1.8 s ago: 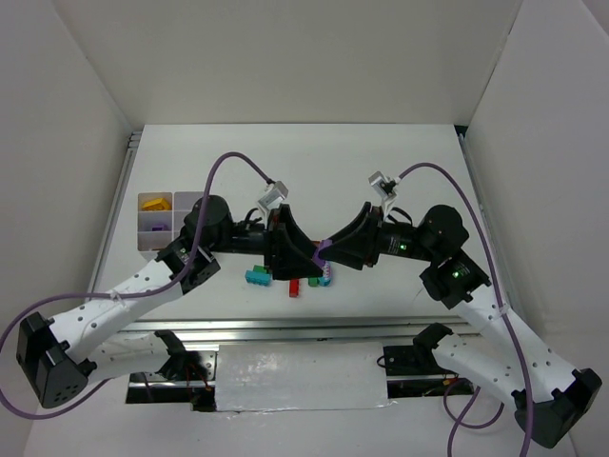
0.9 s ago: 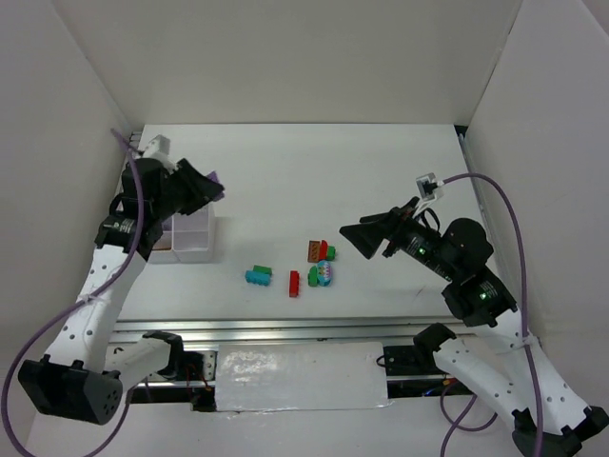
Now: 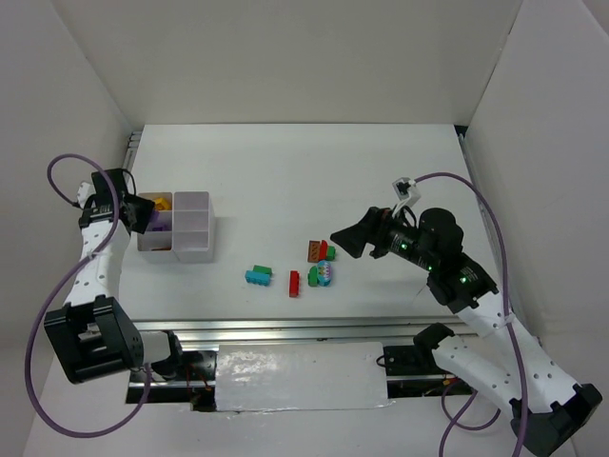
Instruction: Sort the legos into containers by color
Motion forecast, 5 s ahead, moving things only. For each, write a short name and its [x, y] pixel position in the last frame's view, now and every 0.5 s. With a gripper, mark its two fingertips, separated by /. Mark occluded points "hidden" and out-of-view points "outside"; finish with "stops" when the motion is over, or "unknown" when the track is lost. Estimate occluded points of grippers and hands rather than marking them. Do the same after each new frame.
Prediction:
robot's left gripper: [147, 220]/[151, 209] [152, 224]/[156, 213] [148, 228]/[155, 205] [160, 211]/[185, 192] [214, 241]/[242, 236] [261, 233]/[289, 231] [294, 242]/[318, 245] [293, 244]/[316, 247] [298, 247]/[320, 249] [295, 245]/[317, 246] [294, 247]/[315, 248]
robot's right gripper: [332, 235]/[354, 231] [331, 236]/[353, 233] [330, 237]/[352, 233] [320, 238]/[350, 242] [316, 238]/[343, 241] [341, 233]/[370, 243] [373, 220]/[403, 233] [374, 224]/[404, 236] [373, 225]/[403, 236] [371, 227]/[401, 237] [369, 230]/[399, 239]

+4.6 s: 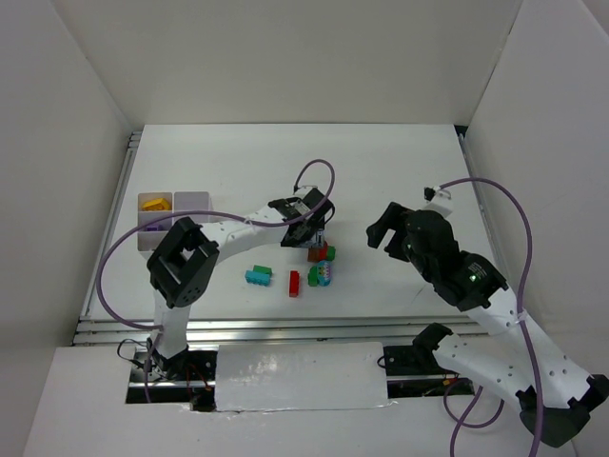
brown lego brick: [314, 251] [314, 251] [314, 251] [309, 248] [273, 227] [180, 221] [154, 240] [159, 243] [162, 247] [162, 248] hidden
robot's left gripper: [293, 244]/[315, 245] [295, 249]/[316, 250] [300, 250]/[322, 252] [307, 250]/[319, 251] [276, 224]/[286, 222] [146, 222]/[151, 212] [147, 240]/[150, 230] [149, 246]/[151, 236] [146, 250]/[150, 230] [145, 239]/[157, 211] [195, 239]/[222, 226]
robot's right gripper: [370, 228]/[400, 239] [369, 230]/[399, 239] [369, 229]/[399, 239] [368, 229]/[398, 238] [368, 231]/[398, 239] [362, 234]/[391, 242] [358, 235]/[386, 242] [356, 236]/[385, 242] [353, 238]/[382, 244] [343, 242]/[373, 246] [328, 253]/[357, 257]

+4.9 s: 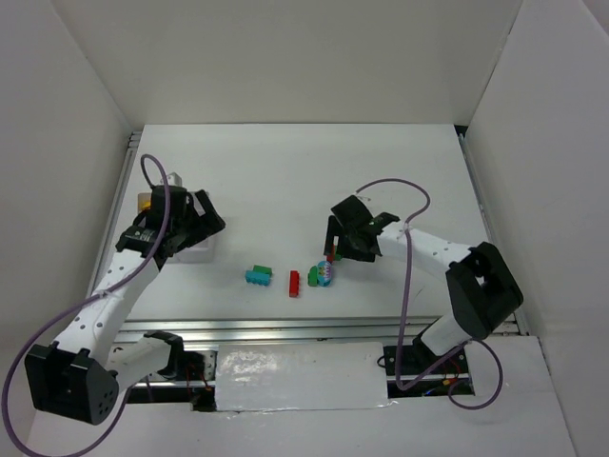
curved red lego piece: [330, 250] [330, 250] [334, 245] [334, 223] [333, 221] [337, 218] [337, 219] [336, 220] [338, 243] [333, 247] [306, 239]
robot's left gripper: [195, 236]/[222, 222] [199, 250]/[227, 238] [210, 249]/[237, 239] [285, 255]/[306, 259] [317, 237]/[336, 241] [329, 231]/[340, 232] [332, 232]/[340, 233] [331, 232]/[338, 234] [335, 252]/[337, 258] [329, 257]/[329, 265] [321, 254]/[321, 261]
robot's right gripper: [329, 254]/[358, 258] [327, 251]/[348, 254] [331, 239]/[347, 242] [333, 217]/[350, 222] [333, 221]/[349, 227] [334, 220]/[350, 227] [332, 221]/[351, 228] [336, 221]/[364, 229] [336, 249]/[345, 234] [336, 259]/[339, 249] [336, 261]/[338, 251]

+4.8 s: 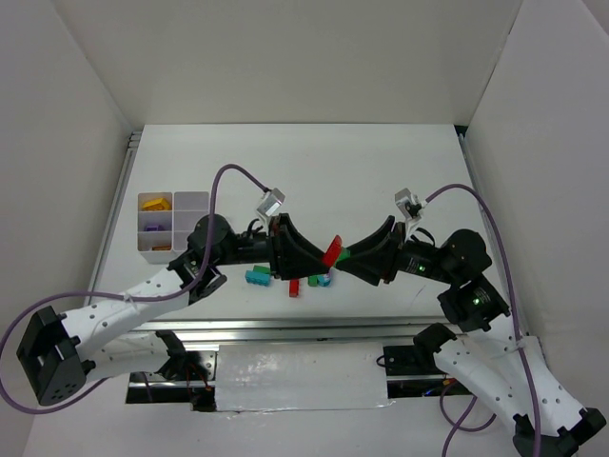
curved red lego piece: [332, 250] [276, 225] [220, 200] hidden hidden hidden hidden hidden hidden hidden hidden
small green lego brick: [342, 254] [344, 250] [346, 246] [348, 245] [348, 245] [347, 245] [346, 244] [340, 247] [332, 259] [329, 268] [331, 272]
robot's left gripper: [328, 258]/[328, 266] [302, 239]/[304, 246] [234, 198]/[243, 194] [188, 212]/[196, 202] [185, 208]/[191, 197] [192, 212]/[199, 199] [191, 215]/[203, 192] [252, 212]/[264, 215] [303, 261]/[305, 283] [327, 274]/[327, 295] [331, 266]/[331, 286]
robot's right gripper: [337, 261]/[339, 251] [337, 261]/[340, 250] [338, 253]/[344, 245] [342, 248]/[350, 243] [342, 247]/[350, 243] [342, 248]/[350, 243] [341, 248]/[349, 244] [332, 249]/[337, 243] [325, 265]/[325, 258] [328, 275]/[326, 267] [329, 280]/[327, 270]

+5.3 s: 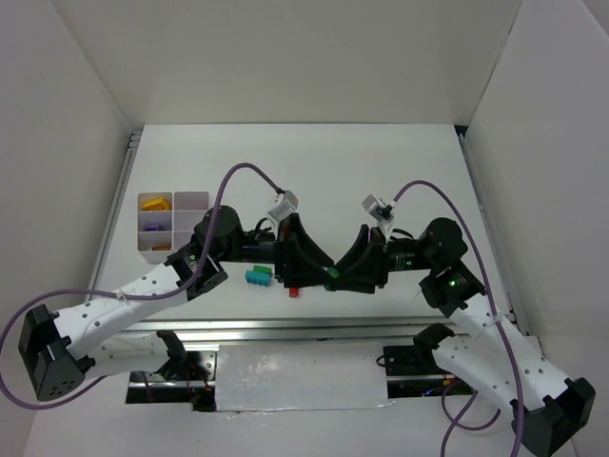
small green lego brick: [332, 273] [332, 273] [333, 273] [334, 272] [336, 271] [336, 271] [334, 270] [319, 248] [260, 217] [206, 198] hidden
robot's left gripper: [334, 264]/[334, 279] [336, 264]/[336, 278] [334, 265]/[336, 274] [336, 269]/[336, 269] [336, 264]/[338, 273] [336, 264]/[337, 273] [334, 263]/[336, 272] [320, 237]/[324, 244] [252, 193]/[261, 193] [178, 204]/[187, 196] [165, 215]/[172, 206]
robot's right gripper: [329, 284]/[327, 274] [328, 284]/[327, 274] [329, 283]/[328, 272] [329, 281]/[328, 271] [331, 281]/[331, 270] [330, 279]/[331, 269] [330, 282]/[331, 261] [331, 293]/[330, 264] [329, 287]/[332, 262] stops

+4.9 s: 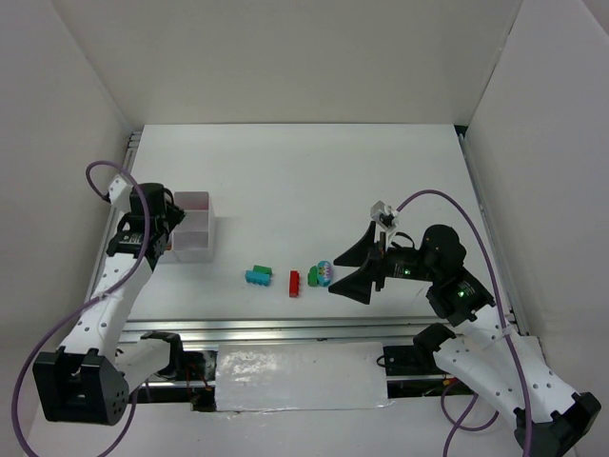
long red lego brick: [294, 284] [294, 284] [294, 284] [294, 284] [294, 284] [294, 284] [294, 284] [289, 277] [278, 253] [191, 201] [195, 204]
robot's left gripper: [167, 215]/[174, 206] [171, 222]/[177, 212] [174, 217]/[181, 208] [167, 225]/[180, 204] [211, 212]/[236, 197] [269, 270]/[294, 269] [281, 279]/[300, 279] [290, 281]/[298, 281] [278, 252]/[286, 251] [177, 199]/[180, 192] [186, 204]/[187, 196]
robot's right gripper: [329, 286]/[334, 261] [329, 287]/[334, 262] [328, 288]/[333, 263] [328, 289]/[333, 264] [329, 263]/[346, 250] [344, 244]/[368, 241] [343, 246]/[368, 244] [344, 247]/[369, 244] [343, 248]/[368, 246] stops

